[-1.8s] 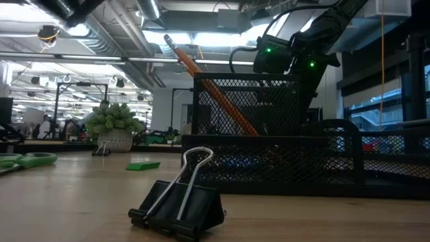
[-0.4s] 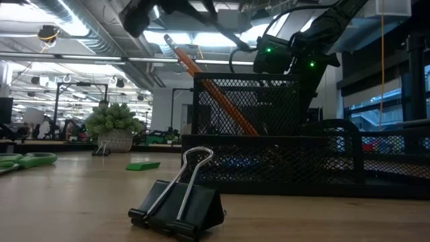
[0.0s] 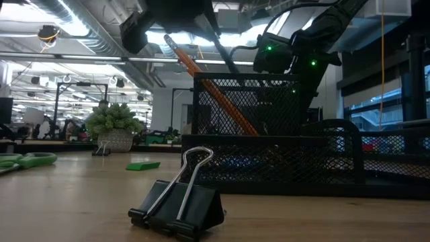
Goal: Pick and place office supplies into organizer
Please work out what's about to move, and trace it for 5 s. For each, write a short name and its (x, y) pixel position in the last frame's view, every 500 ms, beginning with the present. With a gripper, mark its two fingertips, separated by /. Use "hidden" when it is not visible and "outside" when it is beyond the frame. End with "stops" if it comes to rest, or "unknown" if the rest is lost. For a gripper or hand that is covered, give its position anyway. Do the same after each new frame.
black pen: (224, 52) (243, 59) (243, 61) (249, 61) (248, 74) (245, 83) (250, 104) (255, 122) stops
black mesh desk organizer: (293, 147) (293, 147) (293, 147) (294, 146) (299, 146) (301, 147) (305, 147) stops
robot's left gripper: (217, 33)/(212, 37) (232, 29)/(227, 33) (232, 33)/(227, 37) (229, 22)/(224, 27) (232, 47)/(227, 52) (237, 56)/(231, 61) (240, 54)/(230, 62) (246, 46)/(234, 58) outside (121, 16)/(125, 12) (60, 86)/(52, 87)

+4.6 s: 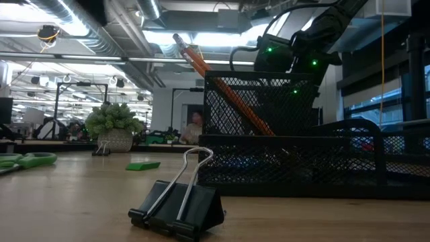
green-handled scissors: (20, 162) (20, 162) (20, 162) (20, 162) (19, 162) (19, 162) (24, 161) (73, 128) (139, 72) (187, 36) (220, 38)
robot's left gripper: (103, 28)/(106, 27) (65, 95)/(57, 98) (46, 109)/(34, 111) outside (1, 152)/outside outside outside (50, 134)/(48, 135) (123, 81)/(122, 82) (176, 41)/(176, 42) (202, 39)/(201, 40)
robot's right gripper: (269, 158)/(279, 155) (260, 153)/(269, 151) (255, 150)/(264, 148) (247, 145)/(257, 144) stops

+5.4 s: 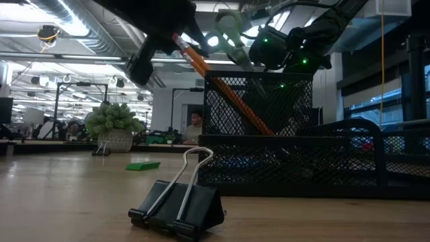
black pen: (255, 124) (255, 124) (262, 122) (266, 121) stops
green-handled scissors: (235, 48) (236, 44) (245, 55) (250, 62) (249, 62) (249, 62) (249, 62) (247, 62) (246, 62) (244, 63) (241, 63)
black mesh desk organizer: (308, 147) (308, 147) (316, 146) (321, 145) stops
robot's left gripper: (210, 52)/(209, 53) (211, 46)/(210, 48) (218, 56)/(217, 57) (224, 65)/(223, 67) (230, 61)/(226, 67) stops
robot's right gripper: (247, 144)/(258, 144) (247, 144)/(258, 144) (247, 144)/(258, 144) (247, 144)/(258, 144) (247, 144)/(258, 144) (240, 119)/(250, 126) (255, 22)/(254, 45) outside outside/(242, 24) (233, 8)/(233, 37) (223, 20)/(225, 47)

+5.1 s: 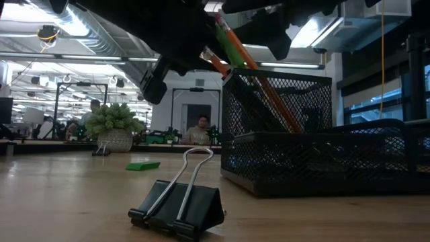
green-handled scissors: (241, 63) (241, 64) (243, 64) (244, 64) (243, 64) (243, 64) (245, 65) (247, 66) (250, 68) (255, 63) (258, 59)
robot's left gripper: (229, 61)/(225, 68) (229, 61)/(226, 67) (230, 60)/(226, 66) (230, 59)/(226, 66) (230, 60)/(226, 66) (230, 59)/(226, 66) (230, 59)/(226, 66) (230, 59)/(226, 66) (228, 52)/(224, 59) (206, 23)/(205, 29) (189, 4)/(192, 7)
robot's right gripper: (223, 21)/(225, 48) (225, 23)/(227, 49) (232, 12)/(233, 38) (247, 52)/(251, 67) (241, 55)/(246, 71) (231, 55)/(236, 70) (231, 61)/(234, 72) (233, 65)/(233, 68) (233, 65)/(233, 66) (233, 60)/(233, 62) (238, 48)/(238, 49)

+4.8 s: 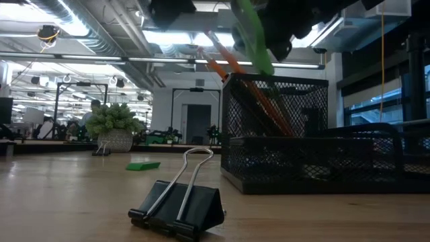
green-handled scissors: (260, 55) (254, 65) (248, 75) (248, 78) stops
robot's left gripper: (192, 7)/(194, 11) (190, 8)/(193, 10) (192, 13)/(195, 14) (188, 23)/(191, 25) (194, 29)/(198, 30) (209, 59)/(212, 60) (200, 75)/(203, 76) (196, 79)/(198, 81) (195, 80)/(197, 82) stops
robot's right gripper: (236, 50)/(236, 51) (243, 57)/(243, 58) (244, 56)/(242, 59) (241, 44)/(240, 51) (281, 89)/(283, 92) (276, 112)/(285, 116) (266, 129)/(280, 134) (274, 132)/(289, 139) (279, 150)/(295, 156) (280, 159)/(296, 164) (282, 161)/(298, 166)

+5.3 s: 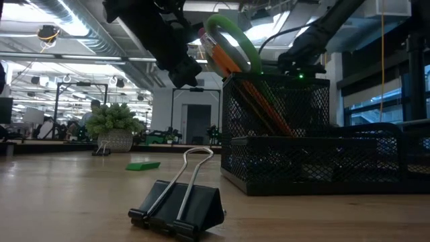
robot's left gripper: (193, 82)/(195, 85) (193, 82)/(195, 85) (193, 82)/(195, 85) (193, 82)/(195, 85) (193, 82)/(195, 85) (193, 82)/(195, 85) (193, 83)/(194, 85) (192, 84)/(194, 87) (196, 90)/(197, 92) stops
robot's right gripper: (283, 165)/(299, 169) (279, 165)/(295, 167) (281, 165)/(298, 166) (281, 165)/(297, 166) (280, 164)/(296, 166) (281, 163)/(297, 164) (282, 163)/(294, 164) (279, 164)/(287, 164) (282, 169)/(287, 169) (282, 167)/(285, 167) (264, 151)/(266, 151)

